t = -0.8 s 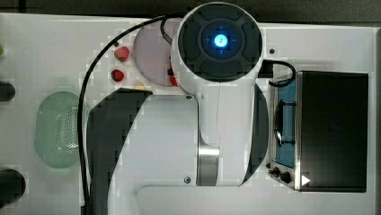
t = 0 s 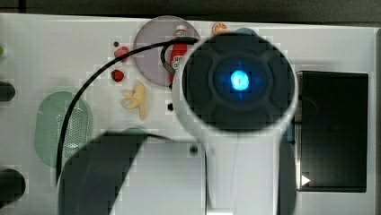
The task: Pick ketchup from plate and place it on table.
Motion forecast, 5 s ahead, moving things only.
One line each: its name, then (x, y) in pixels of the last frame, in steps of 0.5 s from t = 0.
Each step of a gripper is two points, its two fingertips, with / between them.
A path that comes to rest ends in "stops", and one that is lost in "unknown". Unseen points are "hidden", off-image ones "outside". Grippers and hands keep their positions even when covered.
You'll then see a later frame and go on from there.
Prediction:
red ketchup bottle: (178, 58) hidden hidden hidden hidden (178, 58) (179, 52) (180, 46) hidden (201, 86) (206, 98)
gripper: (220, 131)/(187, 99) (205, 100)/(177, 79) (200, 78)/(171, 67) (199, 66)/(172, 62) (194, 67)/(169, 65) (192, 71)/(169, 69) (190, 67)/(172, 65) (191, 58)/(173, 56) (194, 58)/(172, 54) (205, 86)/(181, 79) (216, 119)/(196, 111)

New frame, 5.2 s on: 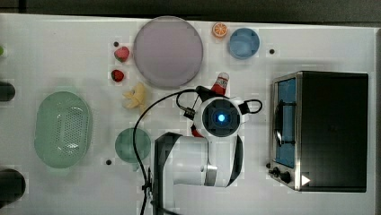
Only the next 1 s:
red ketchup bottle: (210, 107) (203, 119) (203, 119)
gripper: (216, 126)/(198, 118) (213, 137)/(190, 127) (217, 122)/(192, 107)

